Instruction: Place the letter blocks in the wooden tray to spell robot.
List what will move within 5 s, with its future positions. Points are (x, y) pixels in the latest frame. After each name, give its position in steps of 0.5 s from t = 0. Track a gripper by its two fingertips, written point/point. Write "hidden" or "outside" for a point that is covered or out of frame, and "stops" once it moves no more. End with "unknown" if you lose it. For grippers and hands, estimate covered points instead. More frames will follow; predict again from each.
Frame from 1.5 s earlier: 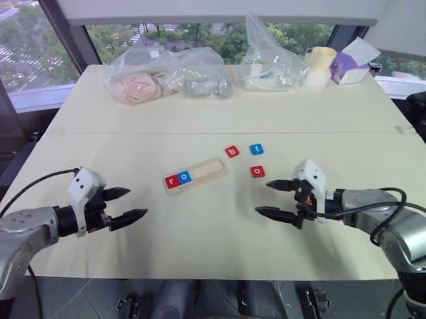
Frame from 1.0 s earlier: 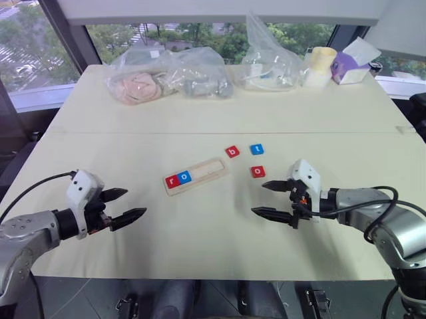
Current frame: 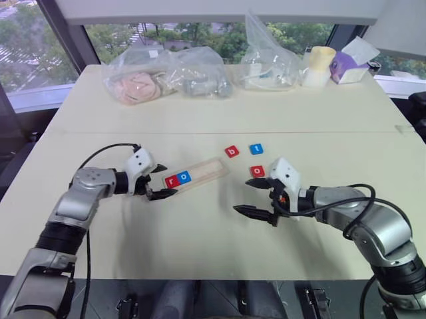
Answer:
wooden tray: (195, 176) (201, 181) (207, 186) (207, 192) (205, 192) (202, 192) stops
red letter r block: (172, 181) (177, 184) (183, 187) (184, 190) (182, 190) (180, 189) stops
blue letter o block: (184, 177) (191, 181) (198, 186) (199, 189) (196, 189) (194, 189) stops
red letter b block: (232, 152) (232, 152) (233, 152) (230, 151) (227, 151) (225, 151) (223, 151) (222, 148) (245, 169) (268, 190) (271, 196)
red letter o block: (257, 171) (258, 171) (258, 171) (256, 171) (254, 171) (251, 171) hidden (248, 169) stops
blue letter t block: (256, 149) (256, 149) (257, 149) (254, 149) (251, 149) (248, 149) hidden hidden hidden (246, 147) (247, 147)
left gripper: (168, 168)/(178, 191) (176, 173)/(183, 196) (184, 178)/(187, 202) (179, 175)/(182, 200) (165, 167)/(172, 191) (152, 159)/(165, 182) (148, 159)/(167, 179) (158, 159)/(176, 180) (177, 167)/(190, 192) (195, 175)/(203, 203) (196, 179)/(201, 210)
right gripper: (244, 182)/(233, 207) (256, 180)/(243, 204) (268, 178)/(253, 201) (267, 172)/(250, 191) (254, 156)/(237, 172) (236, 141)/(219, 155) (217, 146)/(208, 159) (221, 140)/(216, 150) (245, 161)/(238, 170) (269, 182)/(260, 189) (283, 177)/(264, 192)

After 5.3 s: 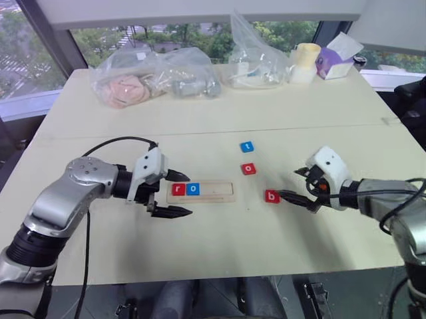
red letter b block: (272, 196) (273, 196) (270, 195) (221, 186) (205, 186) stops
left gripper: (190, 180)/(193, 212) (183, 186)/(189, 219) (182, 188)/(188, 221) (159, 187)/(168, 216) (147, 187)/(159, 214) (149, 187)/(161, 213) (152, 185)/(164, 212) (154, 184)/(166, 211) (162, 175)/(175, 202) (170, 167)/(183, 193) (174, 173)/(185, 200)
right gripper: (294, 171)/(276, 192) (274, 185)/(268, 212) (272, 188)/(268, 204) (223, 179)/(221, 194) (206, 178)/(205, 192) (203, 172)/(203, 194) (199, 166)/(198, 193) (197, 161)/(194, 186) (222, 141)/(210, 159) (247, 142)/(232, 152) (247, 157)/(238, 165)

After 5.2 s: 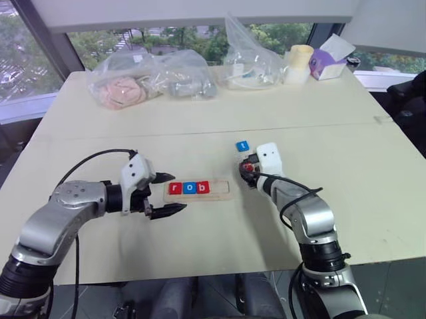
red letter o block: (247, 167) (262, 170) (265, 195) (265, 198) (266, 197) (263, 198) (260, 198) (242, 190) (221, 184) (219, 185) (218, 186)
left gripper: (176, 177)/(187, 205) (183, 179)/(193, 208) (196, 183)/(203, 214) (190, 184)/(198, 215) (184, 180)/(188, 212) (180, 183)/(186, 215) (178, 187)/(184, 219) (174, 186)/(180, 217) stops
right gripper: (247, 159)/(240, 167) (261, 161)/(253, 169) (268, 185)/(258, 195) (271, 172)/(251, 181) (285, 181)/(278, 209) (272, 184)/(269, 206) (260, 191)/(261, 205) (243, 183)/(243, 198) (222, 176)/(222, 190) (219, 176)/(218, 191) (218, 175)/(218, 193)

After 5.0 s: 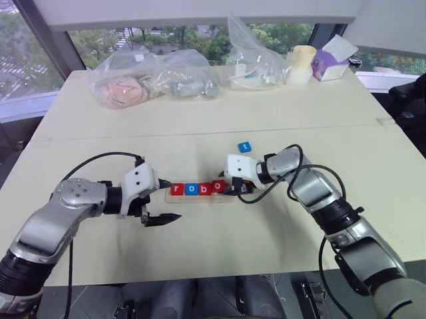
blue letter t block: (244, 147) hidden hidden (243, 147) hidden (245, 147) (244, 147) (245, 150) (256, 171) (267, 192) (268, 195)
left gripper: (174, 185)/(182, 215) (174, 185)/(182, 215) (174, 182)/(182, 213) (174, 185)/(183, 215) (174, 184)/(183, 214) (170, 170)/(183, 197) (164, 151)/(182, 173) (166, 167)/(182, 190) (180, 174)/(191, 201) (193, 181)/(201, 211) (187, 181)/(194, 211)
right gripper: (218, 175)/(218, 193) (218, 169)/(217, 187) (219, 149)/(214, 164) (215, 158)/(213, 175) (224, 160)/(220, 177) (239, 159)/(230, 174) (247, 141)/(233, 153) (245, 142)/(237, 152) (257, 162)/(249, 172) (269, 182)/(260, 192) (285, 158)/(262, 166)

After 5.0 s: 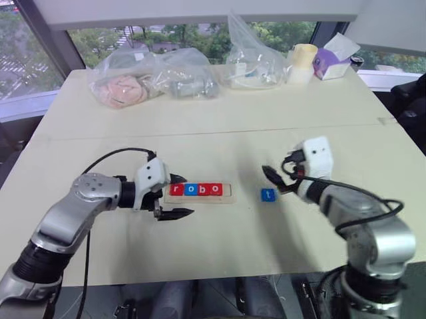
blue letter t block: (268, 195) (267, 195) (268, 193) (252, 190) (233, 189) (228, 186) (225, 190) stops
left gripper: (187, 181)/(194, 211) (178, 187)/(184, 219) (175, 187)/(182, 220) (173, 187)/(180, 219) (172, 186)/(178, 217) (171, 185)/(180, 216) (172, 184)/(180, 214) (173, 183)/(181, 213) (171, 181)/(179, 210) (165, 178)/(175, 205) (152, 177)/(166, 200)
right gripper: (285, 158)/(262, 166) (284, 172)/(278, 199) (270, 184)/(270, 201) (254, 184)/(254, 197) (236, 181)/(236, 195) (232, 179)/(231, 193) (228, 183)/(227, 197) (227, 171)/(226, 196) (231, 163)/(227, 191) (237, 159)/(229, 185) (243, 150)/(230, 173)

